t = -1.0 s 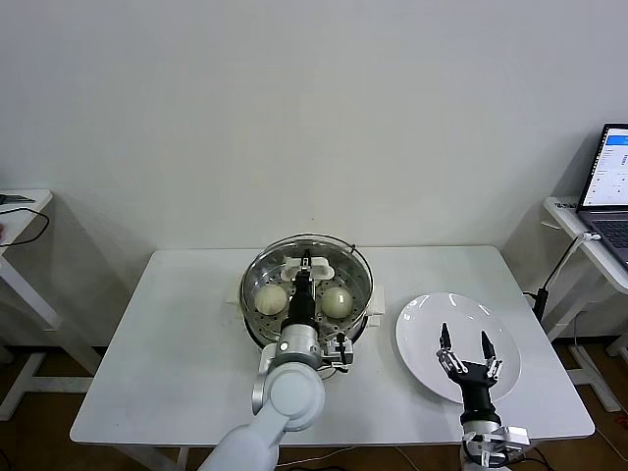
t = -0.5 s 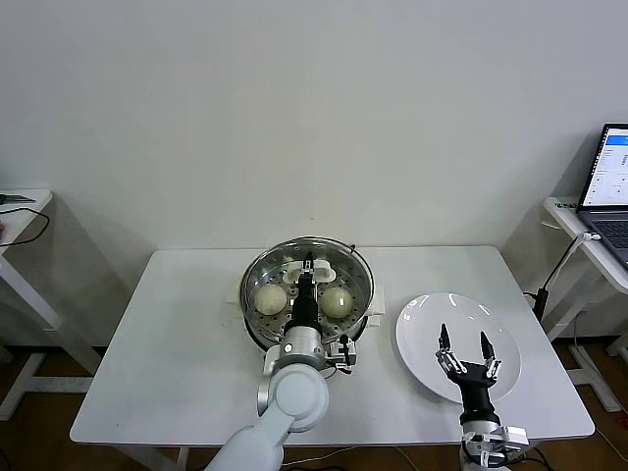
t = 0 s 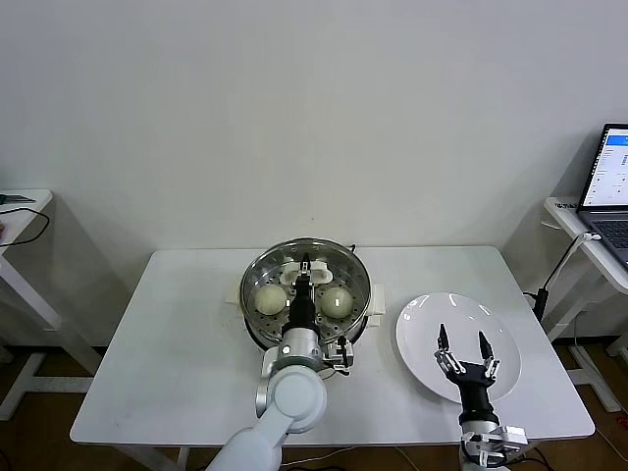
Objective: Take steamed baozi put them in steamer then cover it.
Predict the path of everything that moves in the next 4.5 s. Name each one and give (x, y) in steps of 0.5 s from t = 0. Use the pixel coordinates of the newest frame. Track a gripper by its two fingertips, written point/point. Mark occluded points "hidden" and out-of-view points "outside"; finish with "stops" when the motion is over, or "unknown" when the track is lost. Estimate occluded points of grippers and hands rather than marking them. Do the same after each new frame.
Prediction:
robot's left gripper: (307, 252)/(308, 256) (307, 255)/(308, 259) (308, 256)/(308, 259) (306, 254)/(307, 265) (302, 255)/(306, 281) (258, 256)/(280, 283) (188, 285)/(233, 302) (168, 303)/(215, 314) (164, 310)/(211, 320) (164, 313)/(212, 322)
robot's right gripper: (483, 333)/(445, 326) (481, 333)/(443, 326) (480, 332)/(442, 326) (480, 333)/(442, 326) (481, 333)/(443, 327) (485, 330)/(446, 324) (483, 315)/(442, 312) (476, 311)/(435, 309) (474, 312)/(432, 311) (474, 315)/(432, 315)

